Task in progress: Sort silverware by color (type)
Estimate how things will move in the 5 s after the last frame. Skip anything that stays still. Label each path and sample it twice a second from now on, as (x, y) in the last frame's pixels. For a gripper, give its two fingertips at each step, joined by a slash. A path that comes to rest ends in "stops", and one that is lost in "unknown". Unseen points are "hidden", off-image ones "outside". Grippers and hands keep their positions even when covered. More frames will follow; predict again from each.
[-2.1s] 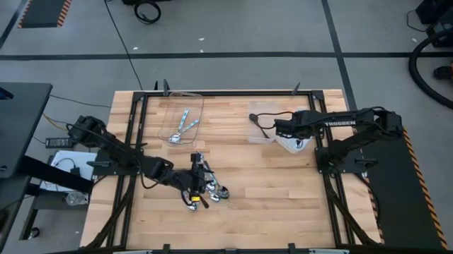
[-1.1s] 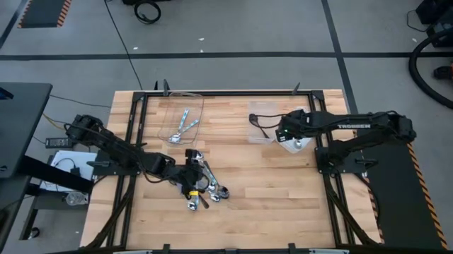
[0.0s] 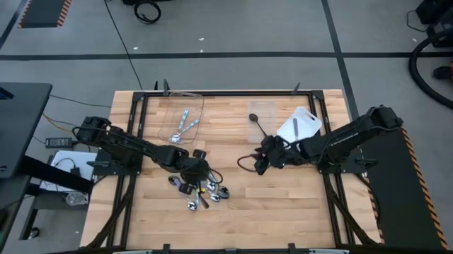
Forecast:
purple-handled spoon: (185, 196) (185, 196) (185, 196) (185, 196) hidden (182, 198) (184, 190) (192, 169) (206, 159) (223, 160) (233, 157)
robot's left gripper: (204, 174)/(201, 180) (192, 185)/(188, 191) (188, 190)/(184, 196) (185, 191)/(181, 195) (182, 193)/(181, 195) (176, 202)/(175, 204) (182, 196)/(181, 198) (191, 166)/(191, 168) (208, 158)/(208, 160) (225, 158)/(224, 159) (235, 154)/(234, 154)
robot's right gripper: (251, 155)/(255, 150) (245, 169)/(248, 165) (244, 170)/(248, 165) (244, 171)/(247, 166) (243, 164)/(246, 159) (242, 163)/(245, 157) (243, 144)/(246, 138) (239, 136)/(241, 130) (239, 146)/(240, 141) (238, 154)/(240, 148) (237, 153)/(239, 147)

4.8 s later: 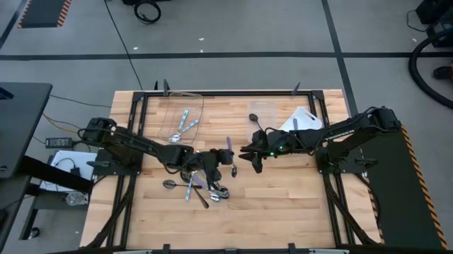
purple-handled spoon: (231, 157) (236, 157) (240, 157) (249, 151) (267, 138) (285, 125) (288, 126) (291, 126) (291, 130) stops
robot's left gripper: (233, 154)/(231, 154) (236, 154)/(235, 154) (242, 154)/(240, 153) (243, 150)/(241, 149) (244, 154)/(241, 159) (235, 156)/(234, 165) (228, 165)/(227, 174) (224, 170)/(222, 179) (217, 171)/(215, 180) (205, 171)/(204, 180) (211, 166)/(209, 175)
robot's right gripper: (239, 155)/(240, 150) (235, 148)/(238, 141) (234, 144)/(236, 138) (234, 143)/(234, 141) (241, 135)/(242, 134) (274, 113)/(276, 112) (290, 115)/(292, 115) (297, 123)/(299, 122) (292, 122)/(300, 121) (275, 121)/(282, 117) (263, 127)/(269, 122)

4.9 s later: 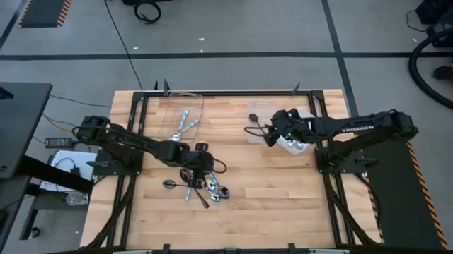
blue patterned spoon: (207, 169) (207, 169) (205, 170) (203, 170) (200, 153) (194, 129) (189, 122) (184, 121) (181, 125) (184, 128) (185, 129)
robot's left gripper: (211, 165)/(209, 174) (213, 170)/(209, 177) (211, 174)/(209, 176) (210, 173)/(210, 174) (214, 158)/(213, 159) (204, 123)/(204, 124) (197, 115)/(198, 116) (190, 114)/(190, 115) (184, 117)/(185, 118) (183, 119)/(185, 121) (190, 117)/(194, 122)
robot's right gripper: (265, 125)/(271, 120) (261, 134)/(266, 128) (261, 135)/(265, 130) stops

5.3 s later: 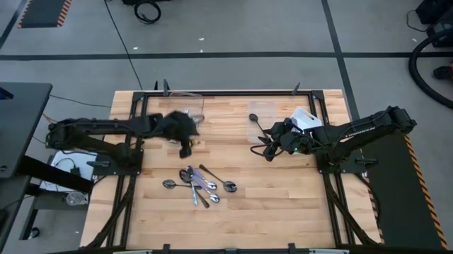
blue patterned spoon: (193, 186) (193, 185) (193, 185) (193, 184) hidden hidden hidden hidden hidden (187, 107) (186, 110)
black spoon: (182, 186) (182, 186) (182, 186) (182, 186) (179, 191) (178, 195) stops
robot's left gripper: (200, 135)/(200, 142) (195, 170)/(193, 177) (197, 186)/(193, 192) (196, 193)/(191, 197) (193, 194)/(192, 195) (198, 188)/(197, 189) (200, 176)/(199, 178) (199, 161)/(199, 162) (197, 130)/(197, 132) (195, 100)/(196, 101) (195, 100)/(196, 102)
robot's right gripper: (259, 137)/(263, 131) (257, 139)/(262, 133) (253, 144)/(257, 138) (252, 145)/(256, 139) (252, 146)/(256, 139) (252, 146)/(255, 140) (252, 146)/(256, 140) (252, 146)/(256, 139) (251, 147)/(255, 141) stops

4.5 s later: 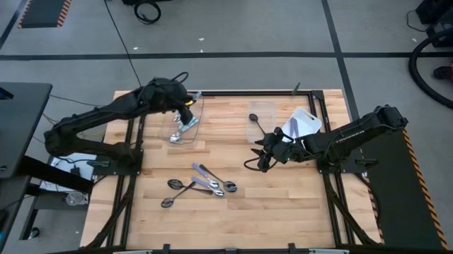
blue patterned spoon: (187, 107) (186, 110) (186, 114) (185, 119) (183, 124) (182, 128) stops
robot's left gripper: (195, 100)/(196, 101) (195, 100)/(196, 102) (194, 106)/(195, 107) (191, 111)/(192, 112) (191, 119)/(192, 119) (190, 123)/(192, 125) (190, 120)/(194, 124) (192, 109)/(196, 115) (196, 117)/(199, 124) (196, 139)/(198, 146) (194, 154)/(195, 161)

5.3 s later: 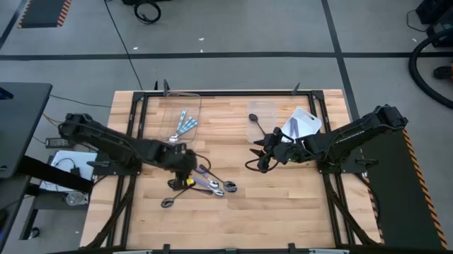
robot's left gripper: (191, 166)/(191, 174) (190, 179)/(189, 187) (195, 182)/(194, 190) (197, 186)/(196, 194) (195, 188)/(194, 196) (194, 190)/(192, 195) (191, 193)/(191, 193) (192, 191)/(192, 191) (196, 190)/(196, 190) (199, 188)/(199, 188) (205, 182)/(205, 182)
robot's right gripper: (250, 149)/(254, 143) (251, 150)/(254, 143) (251, 150)/(254, 144) (251, 150)/(254, 144) (251, 150)/(254, 144) (251, 151)/(254, 144) (251, 151)/(254, 144) (251, 151)/(254, 144) (251, 151)/(254, 144) (251, 153)/(254, 146) (249, 160)/(251, 153)

